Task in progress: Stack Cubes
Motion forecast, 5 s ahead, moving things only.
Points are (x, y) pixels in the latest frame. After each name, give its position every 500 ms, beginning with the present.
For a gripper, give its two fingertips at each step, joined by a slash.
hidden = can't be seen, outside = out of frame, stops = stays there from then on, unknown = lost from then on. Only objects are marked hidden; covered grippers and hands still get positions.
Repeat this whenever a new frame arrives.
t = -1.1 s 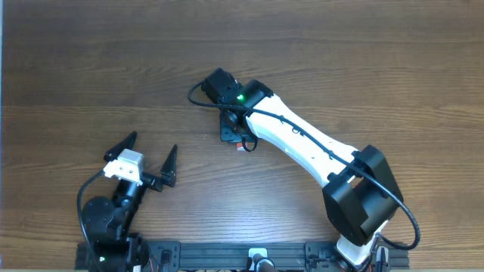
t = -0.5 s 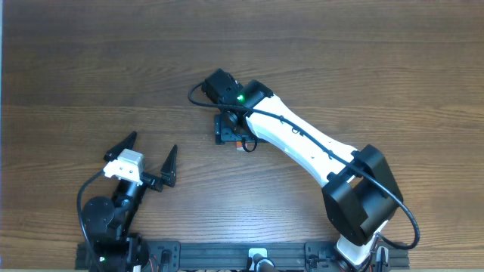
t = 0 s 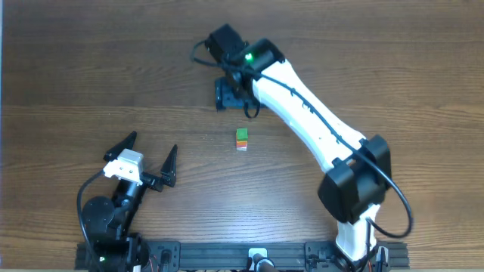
blue cube: hidden (241, 104) (241, 104) (241, 104) (241, 102) (239, 98) (237, 98) (240, 129) stops
robot's right gripper: (227, 102)/(260, 100) (232, 104)/(258, 101) (232, 103)/(254, 101) (234, 104)/(254, 102) (239, 104)/(249, 103) (244, 105)/(248, 104) (239, 99)/(244, 98) (242, 131)/(247, 130) stops

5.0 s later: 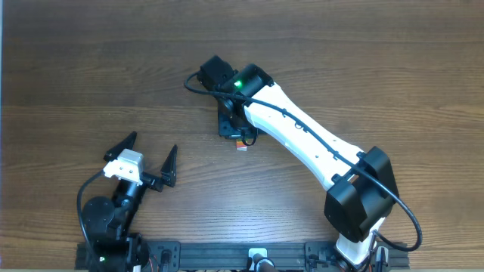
robot's right gripper: (240, 132)/(245, 132) (240, 133)/(244, 132) (240, 133)/(244, 132) (238, 133)/(246, 133) (236, 133)/(249, 133) (221, 121)/(258, 119) (302, 71)/(338, 79) (366, 72)/(408, 84) (347, 124)/(391, 124) (330, 135)/(372, 129) (326, 139)/(368, 132)

